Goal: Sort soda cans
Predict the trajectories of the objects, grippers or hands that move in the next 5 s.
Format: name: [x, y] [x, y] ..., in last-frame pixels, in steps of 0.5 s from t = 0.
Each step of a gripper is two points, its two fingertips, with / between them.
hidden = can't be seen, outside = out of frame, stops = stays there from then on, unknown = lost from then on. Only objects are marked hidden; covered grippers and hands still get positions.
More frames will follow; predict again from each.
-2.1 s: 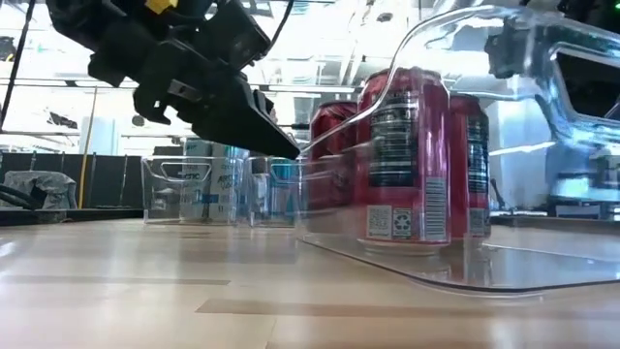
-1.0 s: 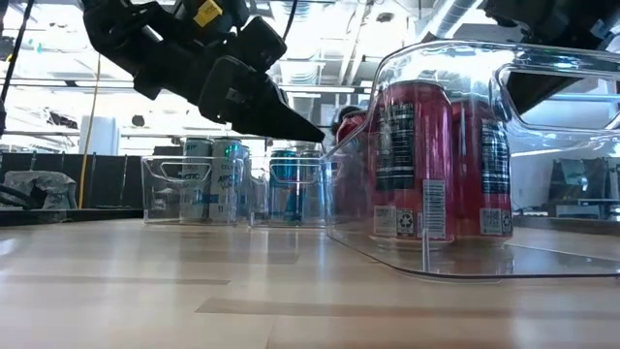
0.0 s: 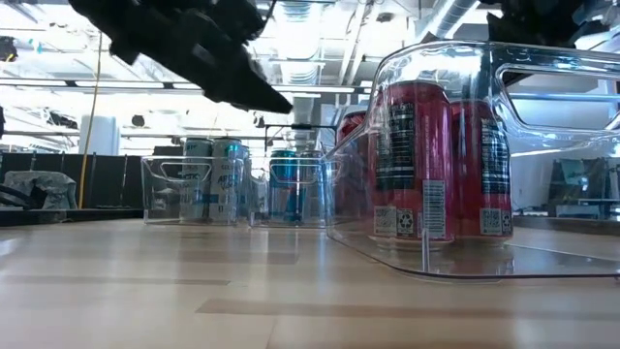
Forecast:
clear plastic bin with red cans: [475, 166] [475, 166] [475, 166] [494, 167] [495, 168] [496, 169] [496, 169] [492, 169] [489, 171] stops
robot's left gripper: [291, 107]/[291, 107] [265, 113]/[265, 113] [307, 156]/[307, 156] [345, 166]/[345, 166] [328, 166]/[328, 166] [276, 94]/[276, 94] [247, 109]/[247, 109] [247, 108]/[247, 108] [249, 105]/[249, 105] [252, 115]/[252, 115] [305, 163]/[305, 163]
robot's right gripper: [462, 99]/[462, 99] [489, 88]/[489, 88] [523, 49]/[523, 49] outside outside outside outside outside outside outside outside

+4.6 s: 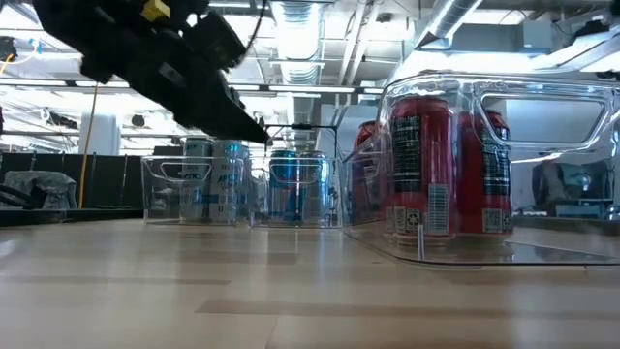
clear plastic bin with red cans: [486, 173] [486, 173] [493, 174] [498, 174] [493, 176] [474, 181] [448, 185] [432, 188] [419, 191] [407, 193] [403, 194]
robot's left gripper: [258, 131]/[258, 131] [320, 170]/[320, 170] [355, 161]/[355, 161] [348, 174]/[348, 174] [311, 137]/[311, 137] [248, 95]/[248, 95] [199, 103]/[199, 103] [195, 105]/[195, 105] [195, 107]/[195, 107] [197, 107]/[197, 107] [198, 111]/[198, 111]
robot's right gripper: outside outside outside outside [556, 127]/[556, 127] [526, 159]/[526, 159] [478, 172]/[478, 172] [452, 175]/[452, 175] [436, 180]/[436, 180] [418, 181]/[418, 181] [401, 171]/[401, 171]

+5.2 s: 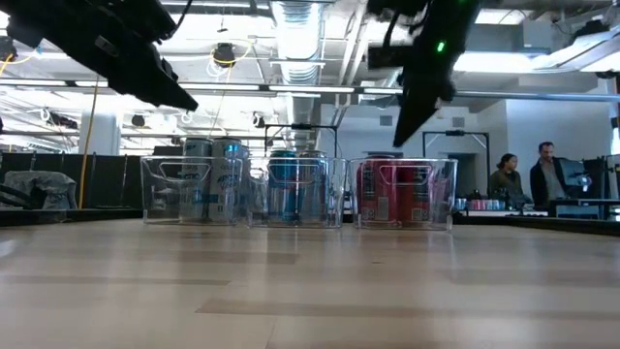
robot's left gripper: [195, 106]/[195, 106] [170, 75]/[170, 75] [162, 74]/[162, 74] [156, 84]/[156, 84] [156, 85]/[156, 85] [152, 90]/[152, 90] [149, 77]/[149, 77] [150, 84]/[150, 84] [156, 78]/[156, 78] stops
robot's right gripper: [396, 151]/[396, 151] [432, 84]/[432, 84] [451, 154]/[451, 154] [436, 191]/[436, 191] [419, 188]/[419, 188] [421, 183]/[421, 183] [439, 158]/[439, 158] [460, 138]/[460, 138] [438, 161]/[438, 161] [427, 170]/[427, 170] [424, 168]/[424, 168]

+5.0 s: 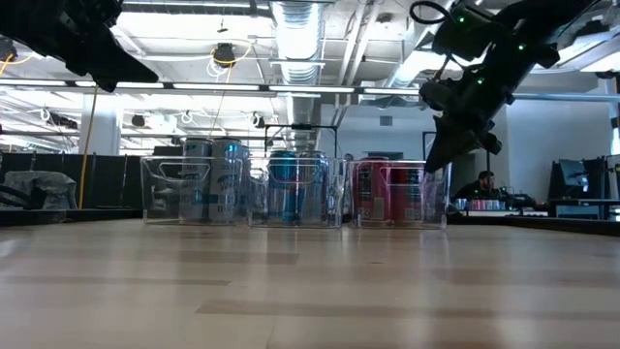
robot's left gripper: [156, 78]/[156, 78] [166, 46]/[166, 46] [172, 39]/[172, 39] [180, 55]/[180, 55] [187, 76]/[187, 76] [186, 85]/[186, 85] [170, 95]/[170, 95] [162, 93]/[162, 93] [156, 94]/[156, 94] [151, 91]/[151, 91] [151, 91]/[151, 91]
robot's right gripper: [424, 169]/[424, 169] [412, 104]/[412, 104] outside outside [461, 40]/[461, 40] [462, 58]/[462, 58] [462, 58]/[462, 58] [465, 64]/[465, 64] [467, 65]/[467, 65] [468, 72]/[468, 72] [489, 68]/[489, 68]

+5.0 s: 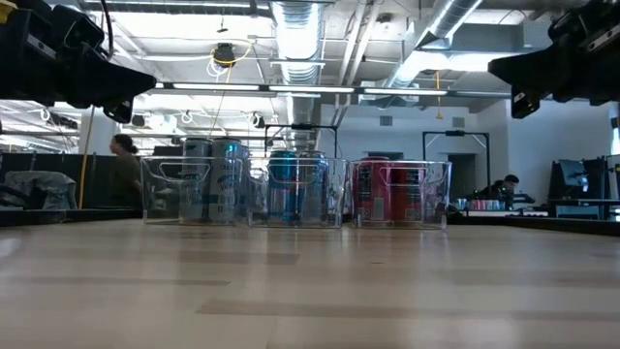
robot's right gripper: [489, 68]/[489, 68] [488, 77]/[488, 77] [494, 62]/[494, 62] [489, 83]/[488, 84] [490, 87]/[489, 88] stops

